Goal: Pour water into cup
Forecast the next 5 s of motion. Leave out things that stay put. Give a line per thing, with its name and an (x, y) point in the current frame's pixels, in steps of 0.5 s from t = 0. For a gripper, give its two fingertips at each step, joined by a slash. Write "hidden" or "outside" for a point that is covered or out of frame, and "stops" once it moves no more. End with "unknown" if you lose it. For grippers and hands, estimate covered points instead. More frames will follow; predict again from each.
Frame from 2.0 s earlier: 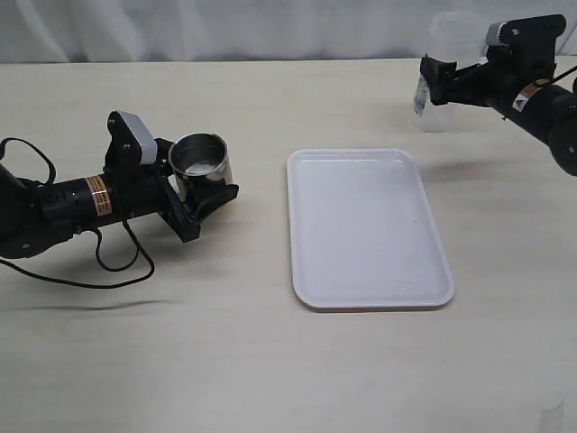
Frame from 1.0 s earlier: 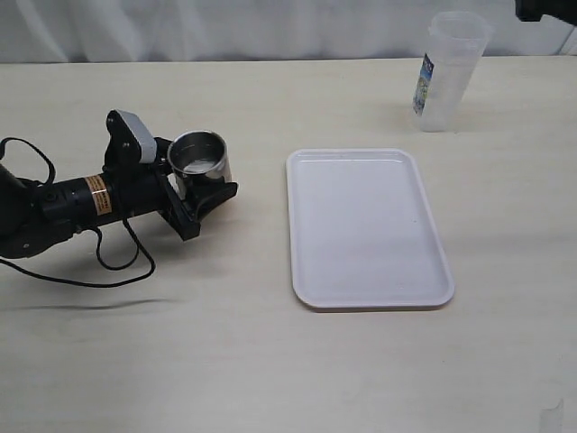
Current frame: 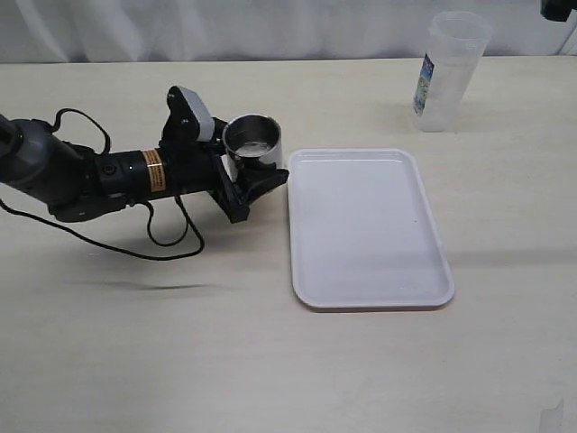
stainless steel cup: (253, 152) (306, 161) (345, 169) (353, 171) (350, 190) (349, 201) stops
robot's left gripper: (266, 137)/(290, 173) (319, 146)/(342, 187) (360, 152)/(382, 198) (364, 153)/(388, 197) (359, 177)/(383, 217) (358, 187)/(381, 226) (358, 186)/(381, 226) (358, 187)/(380, 226) (352, 177)/(385, 233) stops

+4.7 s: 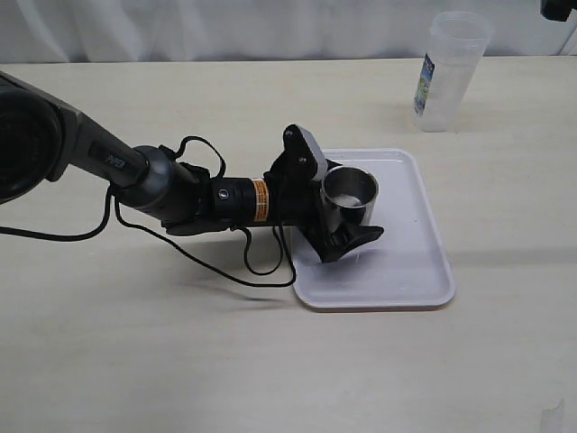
robot's left gripper: (352, 176)/(385, 233) (354, 172)/(386, 231) (363, 165)/(396, 224) (369, 136)/(404, 194) (356, 117)/(392, 173) (372, 123)/(385, 145) (341, 113)/(341, 113) (254, 34)/(254, 34) outside outside outside

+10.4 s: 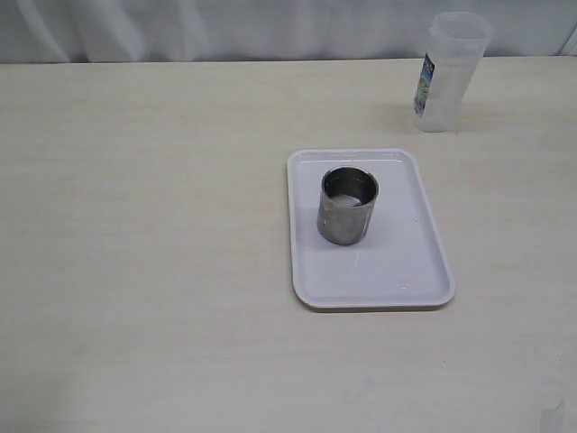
robot's right gripper: outside outside outside outside outside outside outside outside outside (560, 271)/outside (559, 273)/outside

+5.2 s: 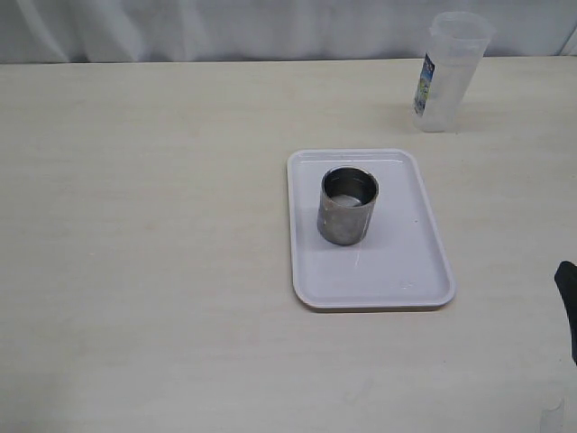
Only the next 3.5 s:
robot's right gripper: (559, 273)/outside (559, 273)/outside outside outside stops

